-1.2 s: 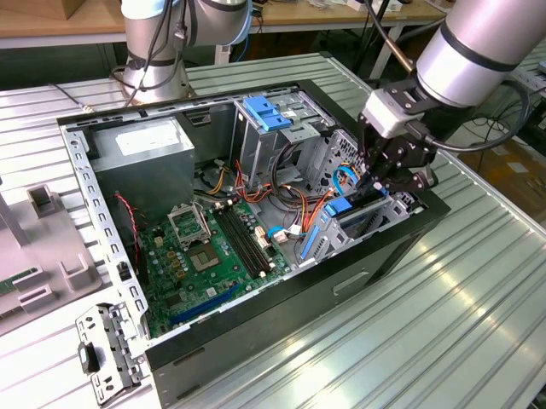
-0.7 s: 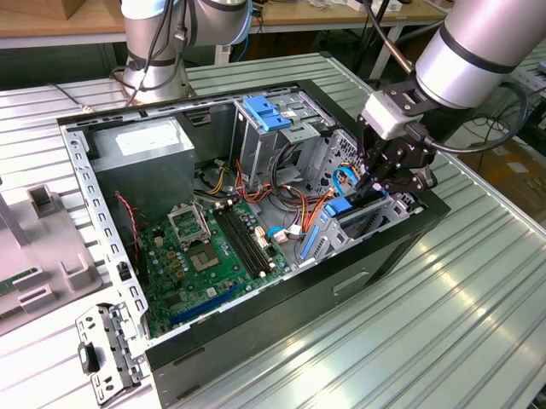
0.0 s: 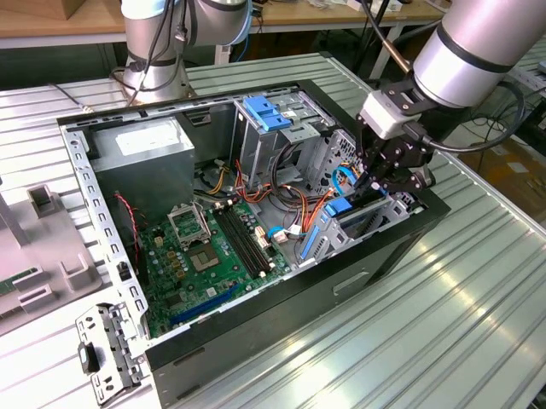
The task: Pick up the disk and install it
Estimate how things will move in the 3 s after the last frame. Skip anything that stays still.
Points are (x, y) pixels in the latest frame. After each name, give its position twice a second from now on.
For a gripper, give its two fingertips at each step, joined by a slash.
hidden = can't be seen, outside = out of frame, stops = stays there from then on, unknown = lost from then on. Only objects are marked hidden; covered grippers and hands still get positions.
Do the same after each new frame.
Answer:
gripper: (369, 183)/(372, 186) (369, 184)/(371, 187) (368, 185)/(371, 188) (368, 185)/(369, 186) (373, 180)/(374, 181) (378, 176)/(379, 176) (383, 172)/(383, 172)

